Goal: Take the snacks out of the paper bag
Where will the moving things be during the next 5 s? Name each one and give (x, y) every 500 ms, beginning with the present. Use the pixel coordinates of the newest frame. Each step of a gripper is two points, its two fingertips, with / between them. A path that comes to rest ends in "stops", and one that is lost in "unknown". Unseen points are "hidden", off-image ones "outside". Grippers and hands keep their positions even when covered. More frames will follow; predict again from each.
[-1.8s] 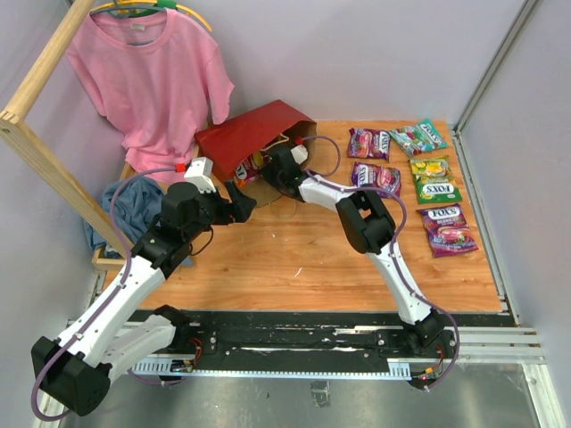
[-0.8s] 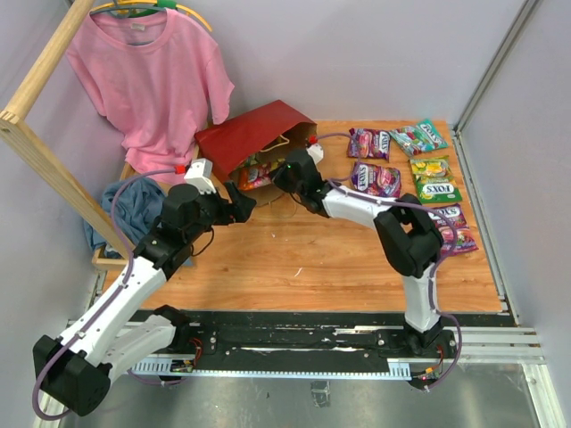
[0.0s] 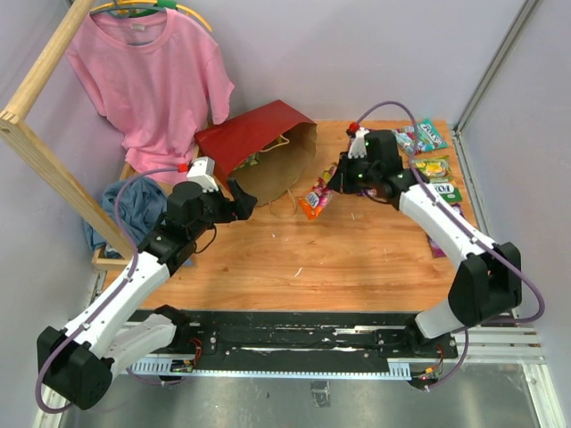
orange Fox's candy packet: (319, 193) (321, 187) (317, 184) (319, 184) (320, 175) (326, 159) (330, 145) stops
robot's left gripper: (229, 200)/(255, 198) (227, 202)/(253, 200) (228, 202)/(254, 200) (234, 202)/(259, 200) (230, 202)/(256, 200) (229, 204)/(254, 201) (233, 207)/(258, 205) (243, 217)/(265, 216) (251, 224)/(272, 224) (247, 221)/(269, 221) (240, 220)/(262, 221)
robot's right gripper: (327, 186)/(327, 186) (325, 172)/(325, 172) (333, 145)/(350, 143) (313, 190)/(318, 189) (317, 178)/(321, 179) (319, 157)/(325, 159) (320, 153)/(327, 156) (326, 136)/(335, 139) (297, 187)/(313, 185) (265, 195)/(281, 195) (255, 176)/(266, 186)

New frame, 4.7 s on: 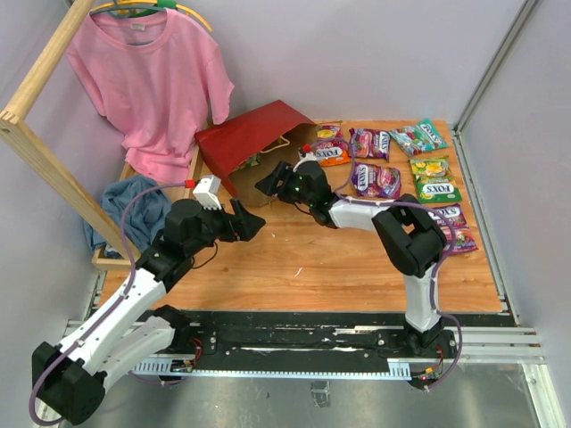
green Fox's candy packet: (247, 160) (247, 160) (247, 160) (247, 160) hidden hidden hidden (251, 173) (269, 200) (319, 236) (331, 241)
robot's left gripper: (242, 219)/(264, 220) (240, 222)/(262, 223) (238, 221)/(260, 223) (239, 221)/(261, 224) (240, 222)/(262, 225) (241, 222)/(262, 225) (240, 222)/(262, 225) (239, 221)/(261, 223) (235, 219)/(258, 219) (238, 226)/(261, 223) (278, 237)/(295, 238)
robot's right gripper: (257, 185)/(270, 191) (248, 160)/(258, 172) (251, 163)/(258, 175) (251, 165)/(257, 175) (250, 161)/(255, 168) (252, 162)/(253, 163) (253, 163)/(253, 163) (259, 156)/(259, 156) (283, 189)/(283, 189) (334, 215)/(340, 218) (359, 215)/(372, 216)

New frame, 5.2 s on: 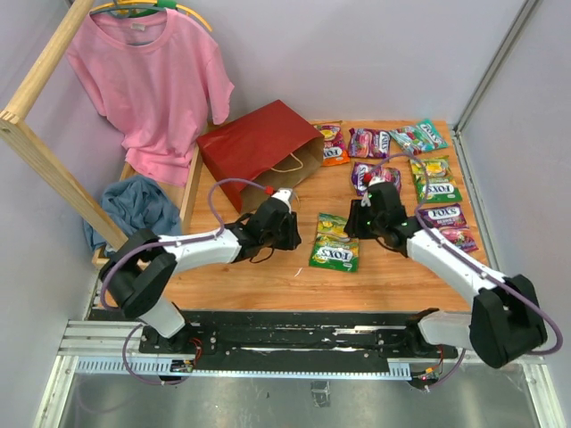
green Fox's candy packet: (335, 243) (332, 237) (358, 231) (382, 234) stops
robot's left gripper: (293, 239)/(300, 240) (309, 246)/(312, 247) (334, 239)/(337, 240) (362, 242)/(365, 243) (346, 238)/(349, 239) (289, 206)/(295, 207) (265, 176)/(284, 180) (285, 160)/(312, 179) (283, 167)/(303, 182) (288, 164)/(288, 164) (265, 147)/(265, 147)
robot's right gripper: (346, 229)/(354, 229) (337, 241)/(344, 241) (366, 233)/(373, 235) (382, 230)/(393, 235) (384, 217)/(394, 221) (376, 230)/(385, 234) (375, 220)/(386, 224) (369, 220)/(383, 225) (367, 223)/(383, 227) (362, 225)/(378, 228) (331, 219)/(347, 219)

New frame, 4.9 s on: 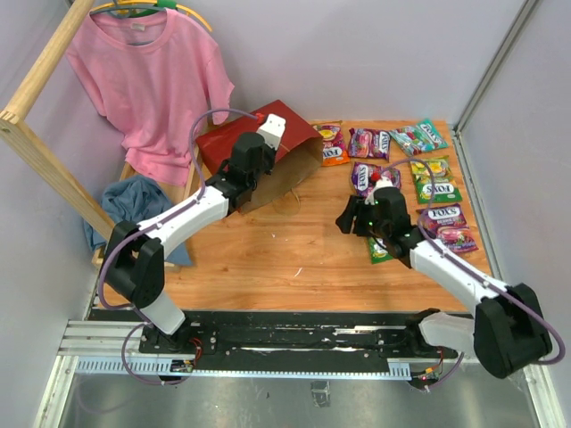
robot's left gripper: (266, 149)/(266, 149) (265, 131)/(265, 131) (267, 136)/(267, 136) (264, 133)/(264, 133) (265, 133)/(265, 133) (264, 132)/(265, 132) (264, 129)/(265, 129) (267, 127)/(268, 128) stops
robot's right gripper: (337, 220)/(353, 221) (293, 198)/(304, 202) (264, 153)/(273, 158) (263, 147)/(270, 154) (267, 139)/(273, 149) (275, 130)/(282, 137) (282, 135)/(288, 141) (281, 135)/(286, 139) (273, 132)/(280, 141) (266, 134)/(273, 144) (260, 136)/(266, 146)

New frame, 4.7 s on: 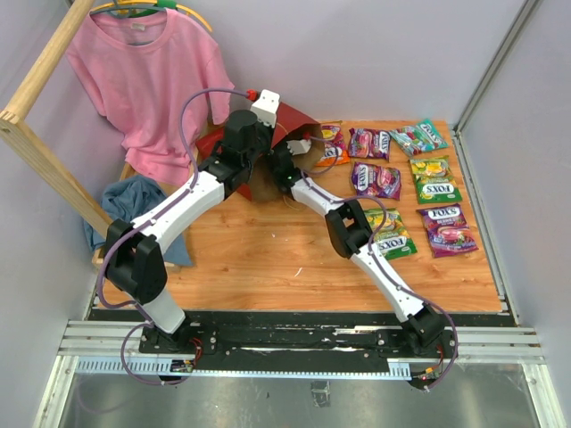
red paper bag: (262, 150) (262, 150) (262, 150) (262, 150) (261, 149) (262, 157) (272, 175) (272, 176) (273, 178) (276, 184) (274, 188)
blue Doritos bag: hidden hidden hidden hidden hidden hidden (256, 182) (258, 186) (259, 188) (264, 191) (270, 203)
robot's left gripper: (268, 128)/(269, 128) (270, 128)/(271, 128) (271, 128)/(272, 129) (271, 130)/(271, 131) (269, 129)/(270, 130) (266, 146)/(267, 146) (275, 155)/(275, 155) (277, 163)/(278, 163) (276, 162)/(276, 162) (269, 161)/(270, 161) (260, 155)/(261, 155)
robot's right gripper: (261, 135)/(269, 145) (261, 135)/(266, 144) (264, 138)/(264, 138) (266, 140)/(266, 140) (264, 134)/(265, 136) (265, 157)/(274, 168) (256, 160)/(267, 173) (263, 165)/(276, 180) (264, 173)/(267, 177) (270, 182)/(270, 182) (280, 173)/(280, 173)

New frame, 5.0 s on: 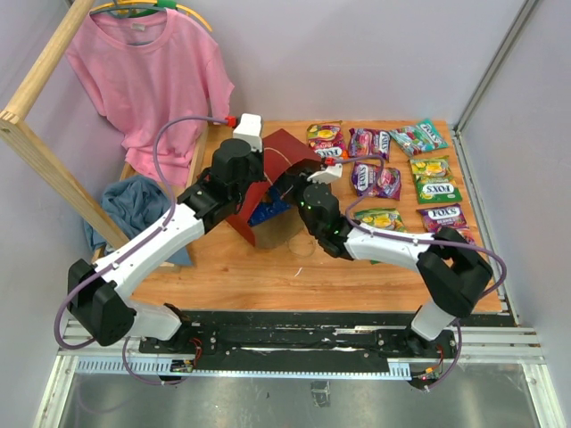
red paper bag: (274, 188) (271, 185) (262, 168) (260, 159) stops
blue Doritos bag: (270, 203) (293, 208) (282, 206) (275, 231) (286, 249) (294, 248) (288, 248) (271, 247) (264, 249) (264, 248) (270, 249)
small yellow snack packet: hidden (282, 162) (281, 146) (281, 138) stops
robot's left gripper: (260, 155)/(260, 155) (251, 140)/(252, 141) (244, 127)/(245, 127) (242, 101)/(243, 101) (245, 108)/(246, 108) (244, 106)/(245, 106) (242, 107)/(243, 107) (240, 114)/(241, 114) (236, 113)/(237, 114) stops
robot's right gripper: (280, 175)/(281, 175) (308, 182)/(309, 182) (308, 174)/(308, 174) (280, 191)/(280, 191) (338, 223)/(338, 223) (328, 219)/(352, 227) (282, 245)/(285, 243) (251, 257)/(253, 257) (261, 243)/(266, 241) (297, 234)/(298, 234) (314, 254)/(314, 254)

